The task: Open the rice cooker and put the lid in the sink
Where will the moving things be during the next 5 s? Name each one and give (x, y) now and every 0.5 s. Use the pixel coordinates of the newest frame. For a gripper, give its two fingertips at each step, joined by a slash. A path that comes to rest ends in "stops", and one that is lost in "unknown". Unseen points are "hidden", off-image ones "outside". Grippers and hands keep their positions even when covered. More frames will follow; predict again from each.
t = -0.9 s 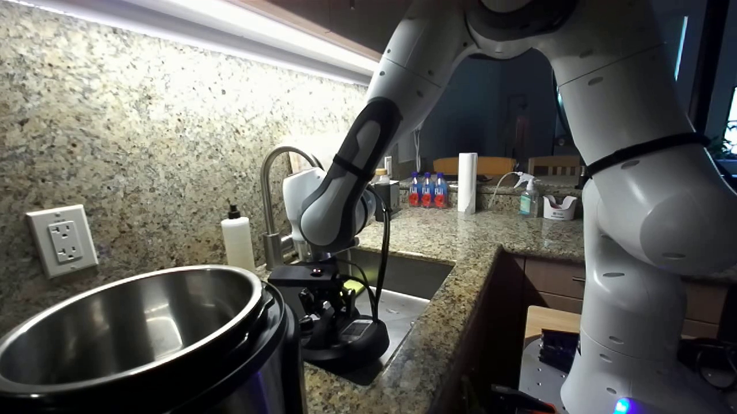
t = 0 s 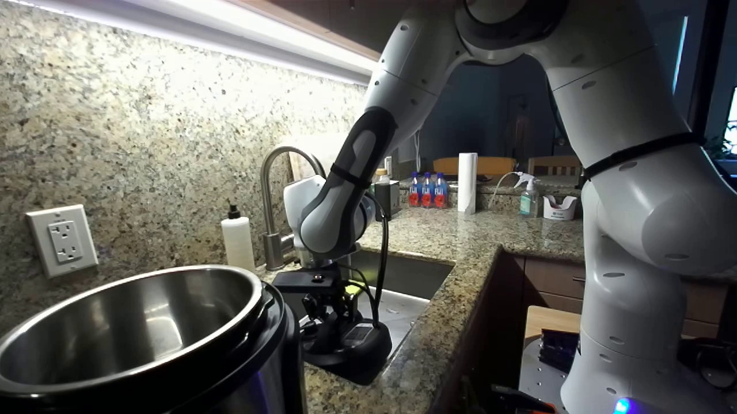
gripper: (339, 332)/(337, 331) (336, 333)/(334, 333) (336, 333)/(334, 333) (337, 333)/(334, 333) (337, 333)/(334, 333) (349, 338)/(333, 337) (356, 331)/(325, 328) (351, 328)/(318, 325) (346, 320)/(313, 317) (343, 310)/(309, 307) (338, 307)/(301, 305)

